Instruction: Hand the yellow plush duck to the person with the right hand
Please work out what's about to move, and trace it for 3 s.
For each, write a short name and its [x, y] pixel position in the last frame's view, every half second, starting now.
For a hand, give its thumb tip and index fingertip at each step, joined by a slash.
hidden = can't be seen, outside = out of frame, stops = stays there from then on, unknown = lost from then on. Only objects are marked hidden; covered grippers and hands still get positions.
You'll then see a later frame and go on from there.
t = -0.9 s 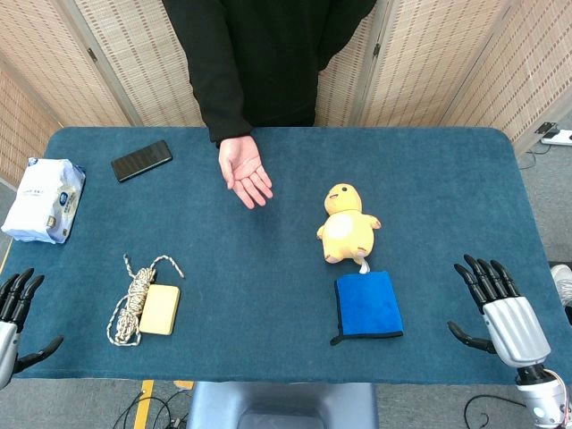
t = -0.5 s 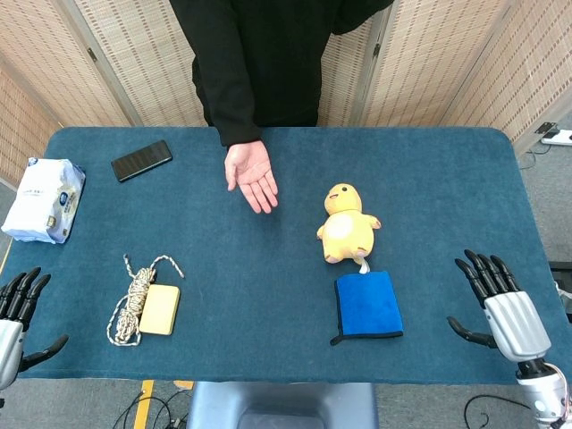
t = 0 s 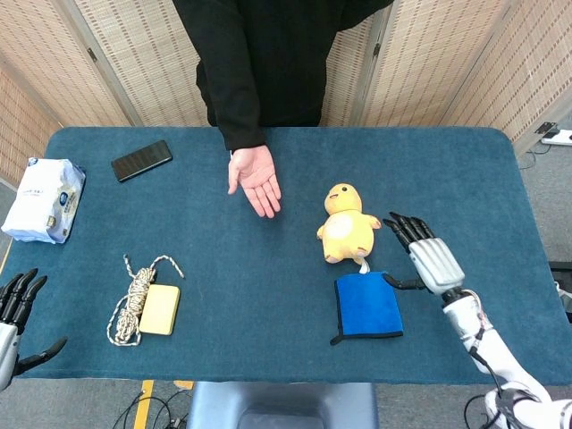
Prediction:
yellow plush duck: [347, 225] [346, 225] [349, 221] [325, 202] [270, 192] stops
left robot hand: [66, 339]/[47, 277] [58, 343]/[33, 280] [55, 345]/[31, 282] [58, 343]/[34, 280] [42, 343]/[10, 281] [44, 342]/[13, 280] [49, 341]/[22, 280]
right robot hand: [383, 274]/[383, 220] [351, 256]/[353, 210] [361, 244]/[359, 207] [342, 236]/[336, 188] [282, 219]/[277, 179] [290, 229]/[286, 172] [412, 290]/[413, 234]

